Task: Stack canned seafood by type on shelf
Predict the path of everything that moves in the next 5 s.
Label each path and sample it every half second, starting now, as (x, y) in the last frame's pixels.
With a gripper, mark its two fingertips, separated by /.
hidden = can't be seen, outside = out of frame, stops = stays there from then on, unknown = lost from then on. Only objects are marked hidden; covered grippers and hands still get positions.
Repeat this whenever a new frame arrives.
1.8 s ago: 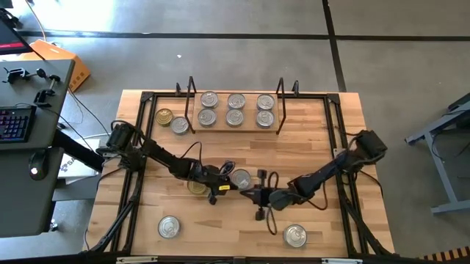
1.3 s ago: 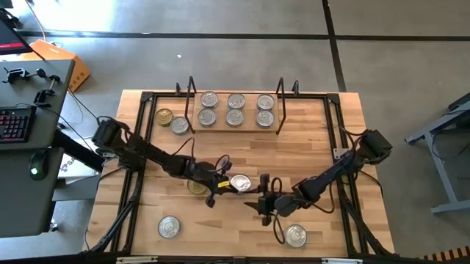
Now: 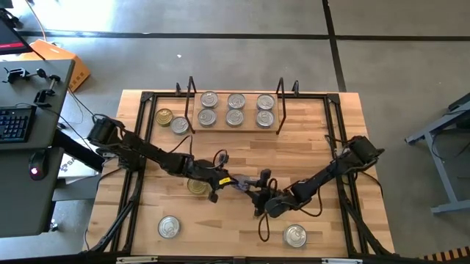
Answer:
silver can with blue label: (243, 183) (246, 161) (248, 134) hidden hidden hidden hidden hidden hidden hidden hidden
robot's left gripper: (238, 181)/(238, 182) (219, 173)/(219, 174) (217, 181)/(217, 182) stops
robot's right gripper: (244, 190)/(245, 185) (249, 170)/(250, 164) (256, 111)/(257, 106) (265, 101)/(266, 96) (264, 109)/(266, 100) (257, 110)/(260, 98) (254, 104)/(258, 97) (261, 101)/(265, 94) (270, 97)/(274, 92) (256, 98)/(260, 93) (253, 105)/(254, 104)

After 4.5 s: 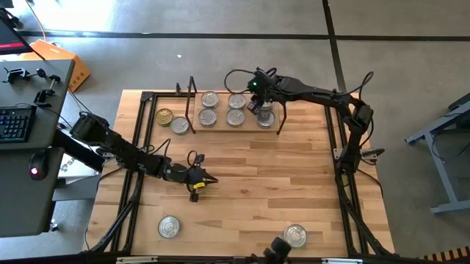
robot's left gripper: (218, 181)/(218, 182) (218, 181)/(218, 182) (218, 181)/(218, 182) (217, 187)/(216, 188) (218, 186)/(218, 187) (220, 181)/(220, 181) (220, 181)/(220, 181) (218, 181)/(217, 182) (187, 188)/(187, 189) (194, 199)/(194, 201) (199, 192)/(198, 196)
robot's right gripper: (256, 98)/(260, 93) (253, 105)/(254, 104) (256, 102)/(256, 102) (234, 144)/(234, 144) (259, 179)/(259, 179) (281, 177)/(281, 177) (294, 186)/(297, 182) (274, 196)/(278, 188) (259, 180)/(263, 172) (256, 177)/(261, 170) (256, 176)/(261, 169)

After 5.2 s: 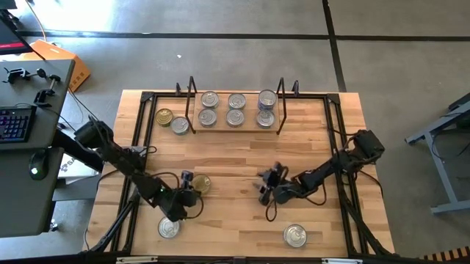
gold can with green label: (201, 184) (203, 188) (204, 186) (206, 182) (208, 179) (209, 177) (209, 176) (209, 175) (210, 181) (213, 185) (215, 186)
robot's left gripper: (200, 193)/(200, 194) (202, 196)/(202, 196) (200, 191)/(200, 191) (199, 187)/(199, 187) (209, 175)/(209, 184) (216, 170)/(216, 182) (213, 171)/(213, 177) (210, 173)/(210, 179) (213, 179)/(212, 186) (214, 180)/(212, 190) (218, 183)/(215, 197)
robot's right gripper: (252, 182)/(256, 174) (222, 191)/(222, 180) (215, 189)/(212, 177) (210, 186)/(209, 180) (220, 178)/(221, 172) (218, 177)/(219, 171) (225, 180)/(227, 171) (228, 190)/(230, 181) (209, 194)/(210, 181) (209, 190)/(210, 184) (212, 190)/(213, 184)

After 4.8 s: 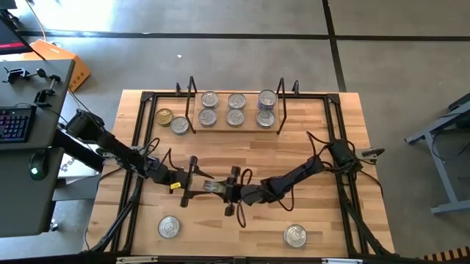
gold can with green label: (214, 187) (215, 185) (215, 186) (215, 185) (215, 186) (215, 188) (210, 178) (207, 161) (213, 143) (213, 117) (209, 96)
robot's left gripper: (214, 179)/(211, 192) (218, 178)/(216, 190) (217, 181)/(215, 190) (215, 178)/(214, 188) (213, 182)/(212, 190) (212, 186)/(210, 192) (204, 184)/(202, 190) (208, 155)/(208, 161) (212, 138)/(213, 144) (214, 109)/(215, 115) (209, 90)/(210, 95)
robot's right gripper: (212, 190)/(213, 184) (212, 189)/(213, 182) (213, 189)/(214, 183) (213, 189)/(214, 183) (212, 189)/(213, 183) (214, 190)/(215, 182) (228, 194)/(230, 181) (231, 197)/(234, 183) stops

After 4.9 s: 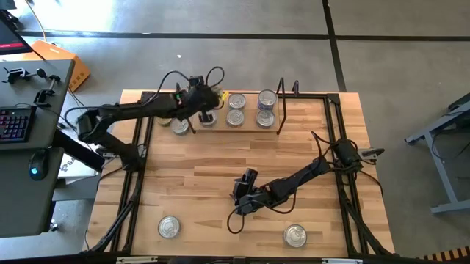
silver can with teal label: (295, 235) (295, 235) (295, 235) (295, 235) (295, 235) (295, 235) (295, 235) (253, 196) (243, 182) (240, 179) (235, 176)
robot's left gripper: (210, 91)/(211, 96) (209, 90)/(209, 96) (209, 93)/(209, 103) (210, 90)/(211, 102) (208, 91)/(210, 104) (226, 127)/(227, 139) (237, 183)/(233, 195) (238, 179)/(235, 191) (237, 181)/(234, 192) (229, 157)/(229, 168) (228, 181)/(224, 191)
robot's right gripper: (231, 194)/(234, 180) (231, 193)/(235, 180) (231, 194)/(235, 180) (231, 194)/(235, 180) (231, 194)/(235, 180) (253, 222)/(254, 206) (286, 238)/(290, 234) (246, 204)/(246, 203) (259, 184)/(260, 183) (251, 193)/(252, 192) (253, 194)/(254, 193)

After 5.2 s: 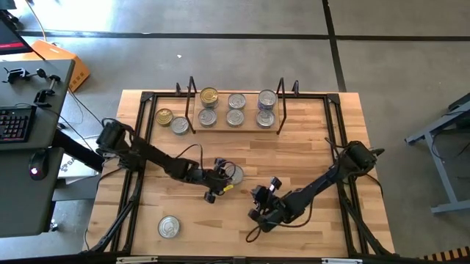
silver can with teal label: (234, 175) (231, 173) (233, 175) (235, 167) (237, 159) (238, 132) (237, 99) stops
robot's left gripper: (231, 180)/(229, 186) (229, 182)/(229, 183) (232, 181)/(232, 181) (232, 180)/(232, 180) (222, 171)/(221, 172) (211, 167)/(211, 167) (209, 172)/(209, 172) (210, 172)/(210, 172) (209, 172)/(209, 172) (208, 177)/(208, 177) (191, 160)/(191, 160)
robot's right gripper: (252, 192)/(252, 191) (244, 197)/(246, 192) (239, 193)/(239, 184) (235, 184)/(235, 175) (237, 181)/(238, 176) (234, 127)/(235, 121) (238, 104)/(239, 99) (237, 109)/(238, 98) (233, 112)/(235, 101) (216, 170)/(218, 158) (226, 191)/(230, 179)

